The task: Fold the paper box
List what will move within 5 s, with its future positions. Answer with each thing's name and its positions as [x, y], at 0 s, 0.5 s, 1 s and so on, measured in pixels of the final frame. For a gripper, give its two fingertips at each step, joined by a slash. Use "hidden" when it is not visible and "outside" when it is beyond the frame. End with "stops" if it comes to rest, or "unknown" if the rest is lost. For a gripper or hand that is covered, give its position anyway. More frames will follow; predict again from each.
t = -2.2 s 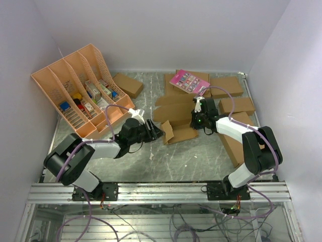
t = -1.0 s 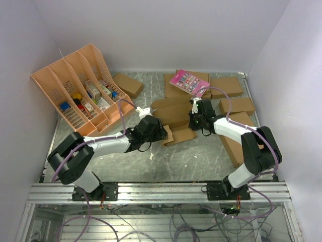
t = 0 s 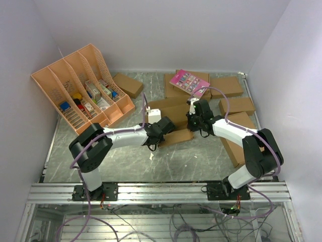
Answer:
brown paper box with lid: [171, 122] [171, 122] [171, 122] [171, 122] [171, 122] [172, 122] [174, 124] [175, 126] [176, 128] stops
robot's left gripper: [157, 137]/[157, 137] [155, 137]/[161, 137] [155, 137]/[161, 137] [154, 138]/[157, 138] [155, 138]/[166, 138] [146, 131]/[157, 132] [149, 117]/[156, 120] [163, 126]/[166, 127] [163, 125]/[163, 125] [160, 125]/[160, 125] [162, 128]/[162, 128]
robot's right gripper: [188, 127]/[189, 127] [187, 125]/[187, 125] [186, 125]/[187, 124] [186, 126]/[187, 126] [185, 126]/[185, 125] [188, 124]/[189, 124] [189, 128]/[189, 127] [188, 128]/[189, 128] [188, 129]/[191, 126] [189, 144]/[187, 134] [175, 157]/[174, 156]

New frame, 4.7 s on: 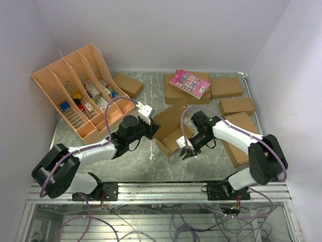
robot's left gripper: [160, 126]/[160, 126] [163, 130]/[163, 130] [164, 133]/[164, 133] [157, 135]/[165, 140] [159, 140]/[163, 142] [160, 137]/[166, 140] [163, 137]/[165, 139] [165, 136]/[167, 137] [168, 137]/[169, 137] [168, 138]/[169, 139] [165, 137]/[170, 140]
robot's right gripper: [182, 159]/[180, 156] [172, 152]/[172, 151] [174, 156]/[173, 155] [178, 159]/[177, 157] [177, 157]/[176, 156] [177, 159]/[176, 158] [177, 159]/[176, 158] [178, 161]/[178, 161] [178, 158]/[178, 158] [178, 158]/[177, 157] [195, 148]/[194, 146]

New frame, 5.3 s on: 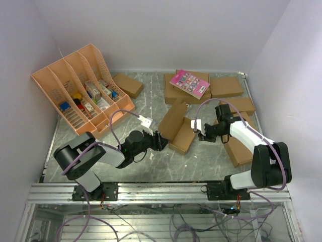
brown paper box with lid: [178, 127] [180, 128] [182, 127] [182, 128] [179, 128] [180, 132] [159, 147] stops
robot's left gripper: [164, 137]/[170, 140] [169, 137]/[173, 139] [176, 138]/[176, 138] [169, 135]/[171, 136] [147, 132]/[156, 138] [139, 112]/[154, 116] [134, 109]/[151, 113] [132, 108]/[148, 110] [132, 114]/[146, 114] [131, 116]/[145, 115] [129, 116]/[144, 115]
robot's right gripper: [199, 140]/[199, 138] [202, 131]/[202, 130] [199, 130]/[199, 129] [208, 132]/[209, 127] [202, 114]/[206, 106] [193, 124]/[193, 124] [172, 133]/[172, 131] [182, 117]/[188, 113] [179, 109]/[190, 107] stops

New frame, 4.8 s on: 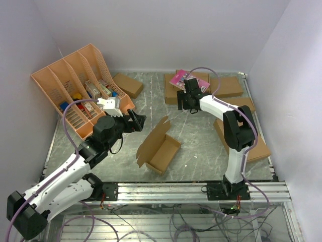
brown paper box with lid: [158, 147] [158, 147] [158, 147] [158, 147] [158, 147] [158, 147] [158, 147] [159, 146] [163, 140] [169, 133] [172, 132]
small cartoon sticker: hidden hidden hidden hidden [168, 149] [163, 151] [164, 151] [164, 150] [168, 147] [173, 143] [175, 142]
robot's left gripper: [130, 116]/[144, 115] [128, 116]/[143, 115] [130, 117]/[144, 117] [135, 116]/[148, 119] [137, 118]/[151, 122] [139, 123]/[151, 127] [148, 126]/[159, 131] [152, 135]/[154, 136] [163, 124]/[163, 124] [172, 117]/[172, 117] [174, 119]/[174, 119]
robot's right gripper: [180, 107]/[191, 106] [183, 108]/[188, 108] [188, 115]/[193, 113] [180, 130]/[180, 126] [168, 156]/[165, 151] [172, 155]/[166, 145] [176, 125]/[172, 109] [179, 133]/[179, 116] [184, 130]/[185, 113] [190, 126]/[194, 113] [193, 118]/[194, 113]

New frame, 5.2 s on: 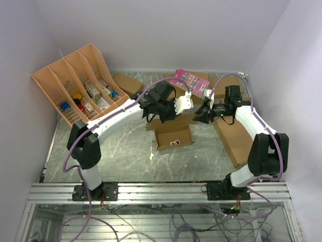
brown paper box with lid: [173, 132] [173, 132] [173, 132] [173, 132] [173, 132] [172, 132] [172, 128] [171, 123] [170, 122] [168, 122] [166, 122]
small cartoon sticker: [175, 143] [176, 143] [175, 144] [174, 144] [174, 145] [173, 146] [173, 142] [173, 137] [172, 134] [169, 132] [166, 131]
robot's left gripper: [175, 120]/[175, 120] [175, 119]/[175, 119] [174, 117]/[174, 119] [143, 115]/[150, 123] [145, 119]/[150, 125] [151, 122]/[151, 123] [151, 124]/[151, 124] [155, 123]/[155, 123] [151, 113]/[151, 113] [151, 111]/[151, 111] [150, 116]/[150, 116]
robot's right gripper: [193, 119]/[193, 115] [192, 120]/[193, 116] [193, 120]/[193, 119] [193, 123]/[193, 122] [193, 124]/[193, 123] [193, 124]/[193, 123] [193, 124]/[193, 123] [192, 117]/[192, 116] [184, 112]/[185, 112] [182, 111]/[183, 111] [181, 115]/[181, 114]

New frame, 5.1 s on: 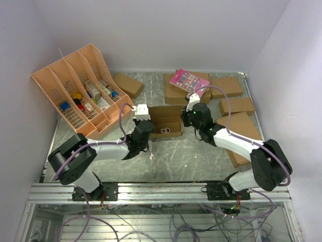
brown paper box with lid: [166, 122] [166, 124] [165, 127] [166, 129] [169, 130] [172, 131] [174, 135] [174, 135] [176, 135] stops
small cartoon sticker: [166, 131] [166, 132] [166, 133] [166, 134] [171, 135] [170, 136] [170, 139] [171, 139] [172, 139] [172, 140] hidden
robot's left gripper: [149, 117]/[149, 117] [150, 121]/[150, 121] [149, 124]/[149, 124] [150, 127]/[150, 127] [154, 129]/[154, 129] [156, 129]/[156, 129] [157, 129]/[157, 129] [158, 130]/[158, 130] [158, 132]/[161, 132] [151, 134]/[162, 138] [163, 134]/[167, 134]
robot's right gripper: [181, 116]/[181, 116] [180, 120]/[181, 120] [179, 121]/[180, 121] [178, 129]/[180, 129] [180, 131]/[186, 127] [189, 131]/[197, 126] [191, 136]/[196, 118] [179, 135]/[178, 125] [180, 131]/[180, 130] [181, 136]/[181, 135] [183, 147]/[183, 145]

